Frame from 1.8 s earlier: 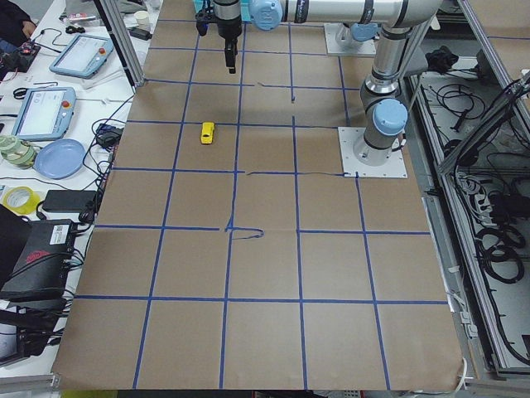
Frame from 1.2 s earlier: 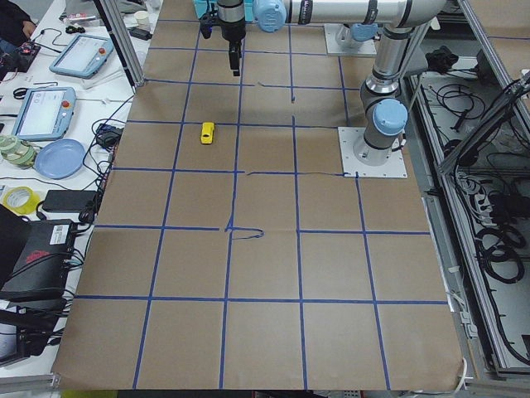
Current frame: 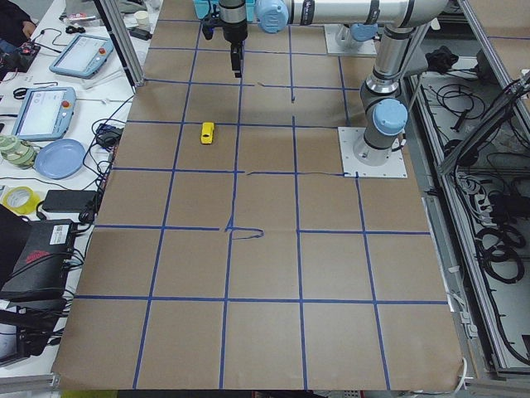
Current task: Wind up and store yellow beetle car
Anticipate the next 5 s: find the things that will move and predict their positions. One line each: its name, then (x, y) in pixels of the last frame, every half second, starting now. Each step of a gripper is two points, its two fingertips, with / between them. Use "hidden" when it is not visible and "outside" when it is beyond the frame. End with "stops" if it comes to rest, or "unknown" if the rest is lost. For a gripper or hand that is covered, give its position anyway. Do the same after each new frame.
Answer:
robot's left gripper: (239, 78)/(240, 61) (239, 78)/(240, 61) (239, 78)/(240, 61) (239, 78)/(240, 61) (239, 78)/(240, 62) (231, 84)/(232, 67) (228, 90)/(217, 75) (226, 100)/(208, 89) (221, 110)/(199, 105) (216, 121)/(195, 118) (218, 129)/(198, 127)

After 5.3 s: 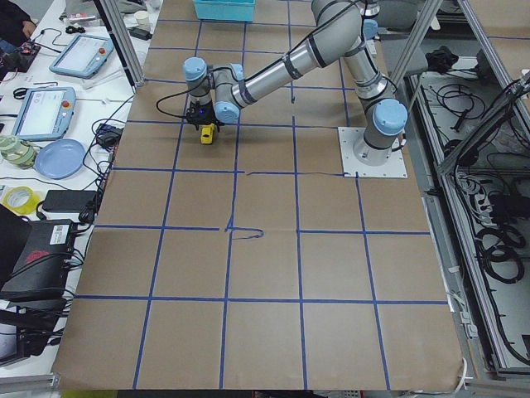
yellow toy beetle car: (207, 133) (206, 133) (207, 121) (208, 108) (207, 114) (206, 121) (204, 132) (202, 145) (204, 143) (205, 141) (216, 104)
robot's left gripper: (218, 131)/(199, 130) (213, 132)/(203, 132) (207, 121)/(197, 120) (212, 105)/(203, 105) (213, 110)/(203, 109) (212, 119)/(203, 118) (209, 131)/(200, 131) (208, 146)/(198, 145) (208, 159)/(198, 158) (207, 158)/(190, 155) (198, 143)/(177, 133)

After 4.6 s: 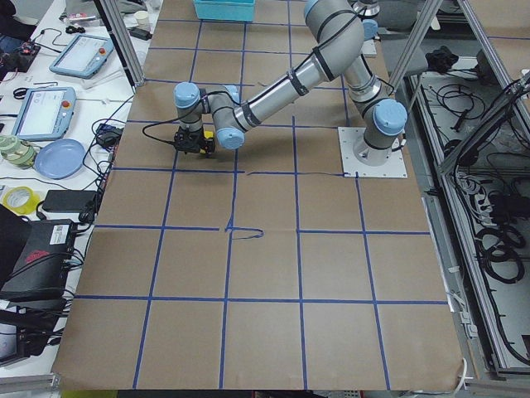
yellow toy beetle car: (205, 141) (218, 97) (231, 52) (237, 30) (237, 30) (237, 30) (237, 30) (237, 30) (237, 30) hidden hidden
robot's left gripper: (207, 156)/(187, 153) (196, 139)/(176, 127) (198, 108)/(185, 90) (217, 78)/(208, 61) (228, 68)/(227, 51) (233, 72)/(233, 55) stops
robot's right gripper: outside outside outside outside outside outside (245, 4)/(228, 4) (248, 18)/(232, 20) (246, 22)/(230, 24) (246, 26)/(231, 28) (244, 29)/(234, 30)

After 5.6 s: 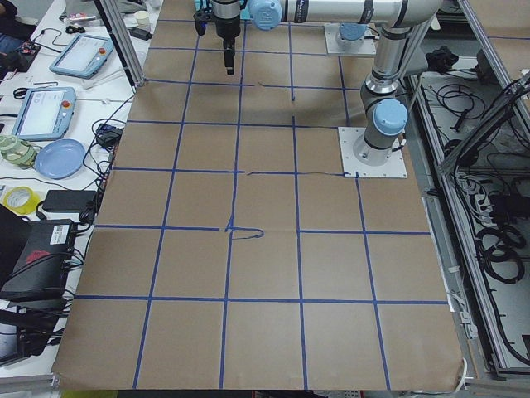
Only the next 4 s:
robot's right gripper: (239, 18)/(231, 18) outside outside outside outside outside (230, 3)/outside outside outside

